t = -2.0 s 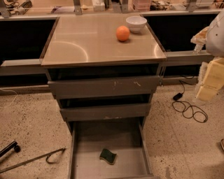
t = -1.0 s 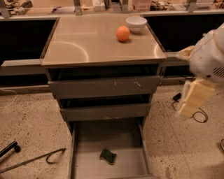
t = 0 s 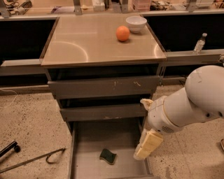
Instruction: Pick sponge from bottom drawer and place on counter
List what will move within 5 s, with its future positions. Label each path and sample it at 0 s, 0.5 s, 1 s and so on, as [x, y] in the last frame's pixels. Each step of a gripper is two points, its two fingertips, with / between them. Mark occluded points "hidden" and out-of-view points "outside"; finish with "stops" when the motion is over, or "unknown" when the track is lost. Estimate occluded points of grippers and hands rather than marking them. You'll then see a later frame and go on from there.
robot gripper: [138, 158]/[141, 101] [129, 160]/[135, 109] [114, 168]/[120, 126] [111, 168]/[120, 129] [109, 166]/[117, 129] [106, 163]/[114, 130] [104, 159]/[114, 130] [103, 166]/[113, 141] [101, 165]/[113, 141] [99, 164]/[113, 142] [99, 165]/[114, 143]

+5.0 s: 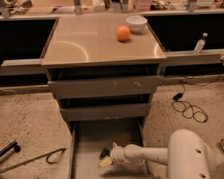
green and yellow sponge: [108, 157] [108, 157] [108, 157] [108, 157] [108, 157] [108, 157] [107, 157] [105, 157] [100, 156] [95, 150] [92, 143]
robot gripper: [99, 165]/[114, 143] [98, 167]/[113, 145] [97, 169]/[111, 146] [96, 170]/[111, 148] [97, 171]/[112, 149] [99, 166]/[111, 150] [102, 161]/[111, 151] [100, 161]/[109, 151] [95, 160]/[103, 150] [92, 155]/[97, 144] [89, 148]/[93, 136]

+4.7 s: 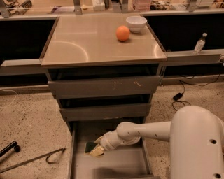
green and yellow sponge: [94, 148] [92, 140] [89, 131] [82, 119] [76, 116] [72, 102] [68, 88] [63, 72] [61, 55] [62, 39] [67, 34]
robot gripper: [90, 154]/[95, 142] [88, 146]/[92, 133] [86, 138]/[89, 124] [79, 127]/[80, 110] [73, 124]/[73, 105] [70, 110]/[69, 91] [67, 97]/[65, 76] [64, 81]/[59, 60] [62, 64]/[57, 42] [63, 48]/[58, 27] [67, 43]/[64, 22]

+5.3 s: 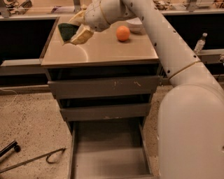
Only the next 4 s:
green and yellow sponge: [73, 34] [84, 37] [89, 40] [92, 44] [93, 47] [94, 49] [93, 51] stops
robot gripper: [71, 42]/[69, 23] [81, 44]/[82, 26] [87, 46]/[88, 29] [90, 50]/[92, 33] [90, 52]/[93, 36] [91, 53]/[94, 38] [90, 55]/[93, 41] stops

